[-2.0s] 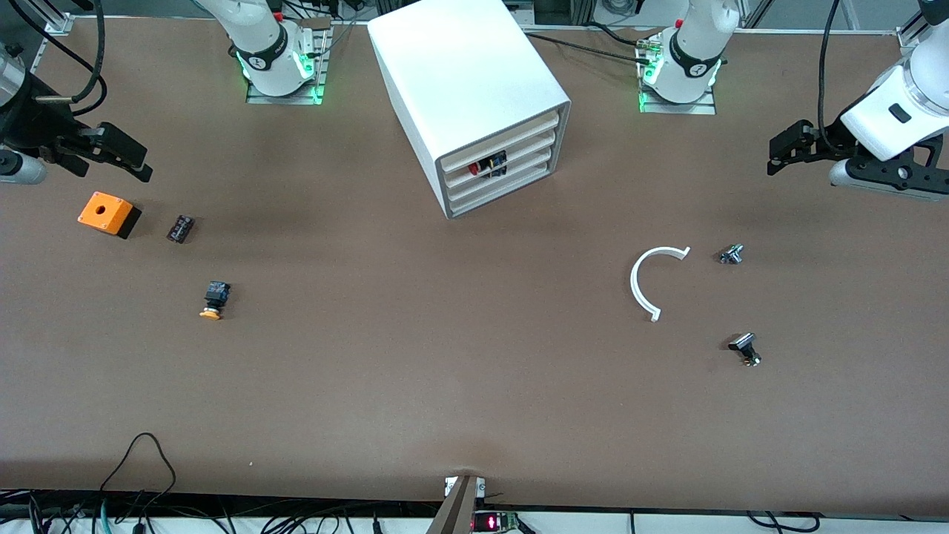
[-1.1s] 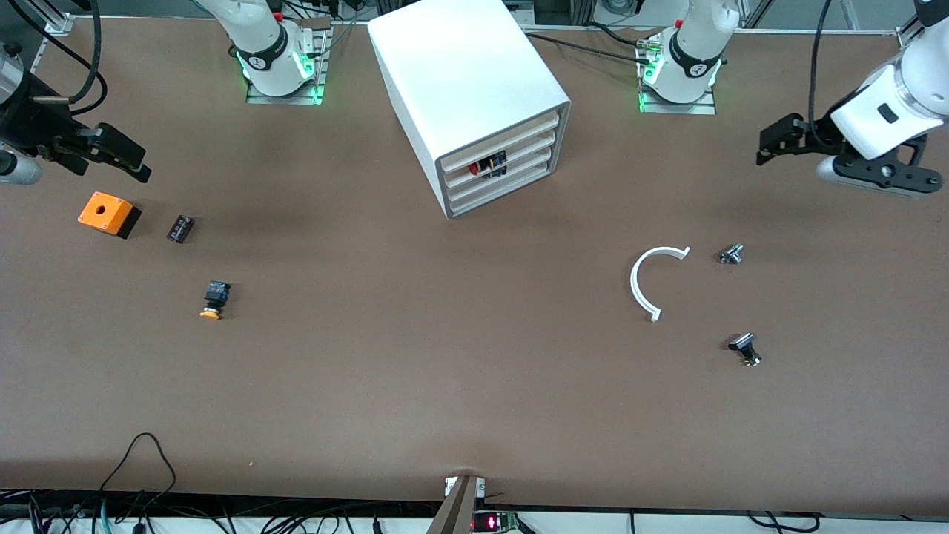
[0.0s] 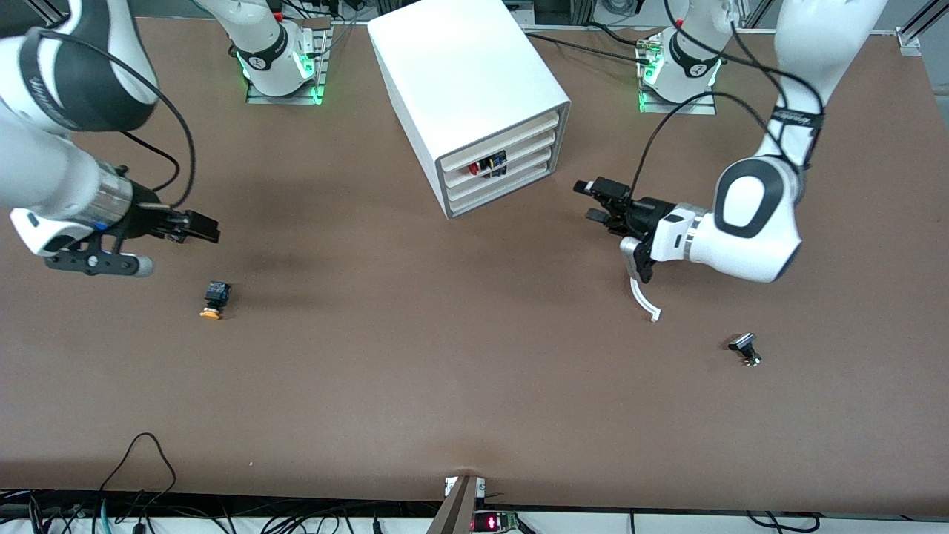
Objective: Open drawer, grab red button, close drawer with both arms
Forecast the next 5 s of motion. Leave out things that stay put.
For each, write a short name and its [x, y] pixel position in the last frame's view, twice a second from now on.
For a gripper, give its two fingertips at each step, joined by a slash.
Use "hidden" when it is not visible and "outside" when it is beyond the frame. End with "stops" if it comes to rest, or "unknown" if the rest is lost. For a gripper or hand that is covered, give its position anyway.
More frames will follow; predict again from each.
red push button: [488, 165] [488, 165] [488, 165] [488, 165] [488, 165] [509, 207] [524, 239] [529, 246] stops
white drawer: [474, 104] [474, 104] [474, 104] [474, 104] [476, 107] [496, 148] [512, 180] [516, 187] stops
robot's left gripper: [575, 186]/[587, 211] [539, 172]/[544, 195] [521, 149]/[524, 168] [516, 146]/[517, 154] [516, 151]/[516, 155] [538, 194]/[538, 197] [554, 229]/[555, 232] [563, 235]/[565, 246] [596, 228]/[611, 250] [658, 241]/[697, 258] [711, 265]/[763, 279]
robot's right gripper: [164, 233]/[214, 238] [222, 236]/[268, 248] [265, 224]/[308, 243] [301, 228]/[341, 252] [344, 232]/[379, 262] [386, 233]/[417, 268] [439, 231]/[464, 269] [489, 225]/[512, 262] [516, 227]/[538, 261] [526, 227]/[547, 259] [535, 238]/[545, 254]

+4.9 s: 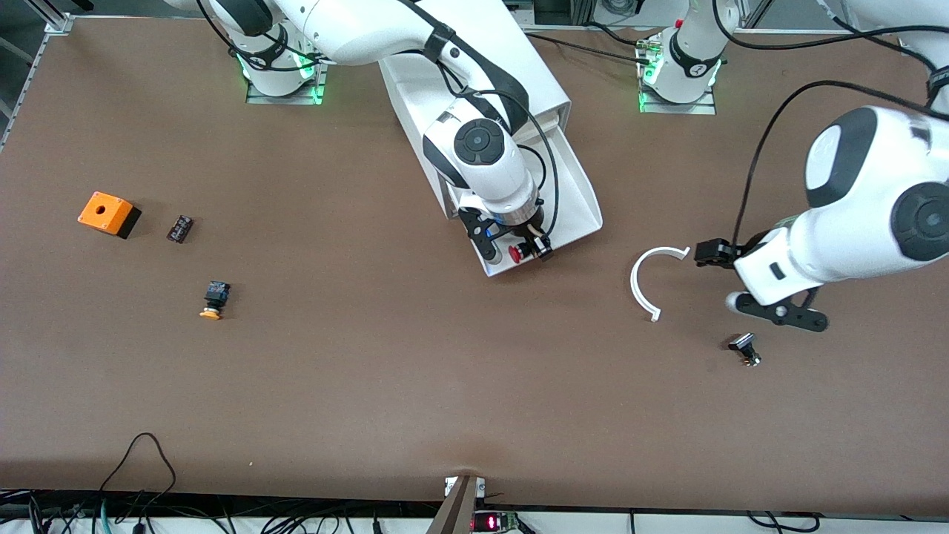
red push button: [529, 246] [505, 251] [481, 256] [437, 268] [321, 303] [270, 307] [263, 303] stops
white drawer: [516, 187] [516, 187] [516, 187] [516, 187] [516, 187] [512, 176] [494, 144] [481, 118] [476, 107] stops
robot's left gripper: [701, 261]/[751, 275] [717, 268]/[772, 274] [691, 276]/[741, 271] [621, 308]/[660, 291] [562, 296]/[598, 278] [526, 264]/[561, 248] [501, 230]/[537, 216] [494, 205]/[530, 192] [488, 188]/[525, 176] [488, 183]/[524, 170] [555, 226]/[599, 216]
robot's right gripper: [533, 236]/[546, 256] [537, 238]/[546, 252] [518, 229]/[530, 243] [430, 255]/[448, 264] [313, 291]/[333, 293] [258, 299]/[276, 298] [255, 294]/[271, 293] [257, 294]/[273, 293] [233, 301]/[270, 299] [194, 289]/[240, 283] [156, 257]/[210, 254]

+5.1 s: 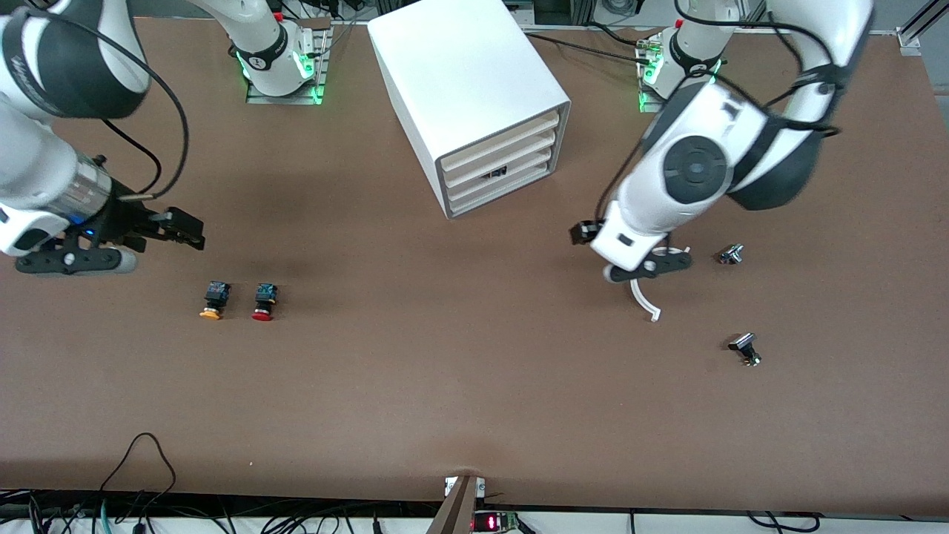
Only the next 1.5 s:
robot's left gripper: [582, 238]/[628, 229] [708, 242]/[766, 247] [771, 204]/[830, 211] [781, 174]/[840, 179]
robot's right gripper: [145, 247]/[199, 245] [105, 208]/[163, 210] [97, 173]/[157, 177] [98, 169]/[158, 173]

